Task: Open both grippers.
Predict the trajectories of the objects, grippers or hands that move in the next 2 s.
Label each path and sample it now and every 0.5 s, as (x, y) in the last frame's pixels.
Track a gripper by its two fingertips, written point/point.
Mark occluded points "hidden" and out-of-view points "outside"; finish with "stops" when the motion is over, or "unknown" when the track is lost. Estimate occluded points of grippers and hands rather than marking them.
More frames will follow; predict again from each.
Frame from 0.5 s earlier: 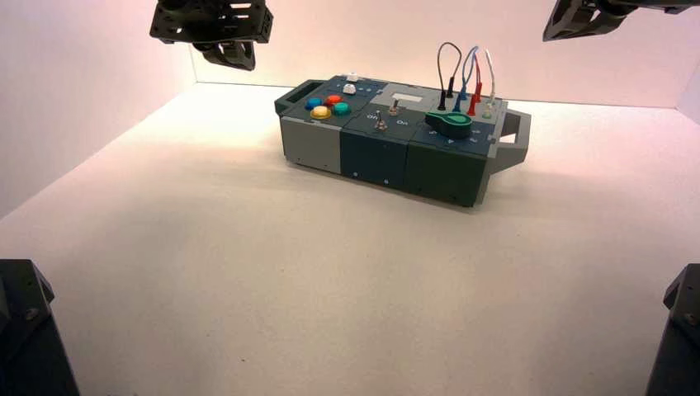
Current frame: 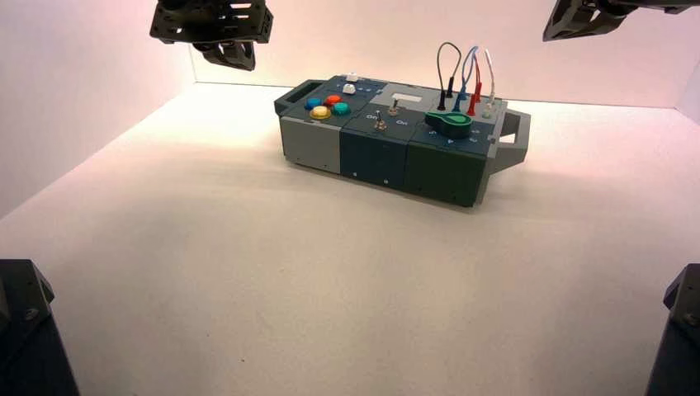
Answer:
left gripper: (250, 70)/(254, 69) (252, 69)/(255, 68) (248, 72)/(262, 72) (244, 75)/(269, 76) (240, 78)/(276, 80)
right gripper: (544, 40)/(547, 40) (544, 40)/(547, 40) (535, 42)/(555, 43) (527, 44)/(562, 46) (518, 46)/(570, 48)

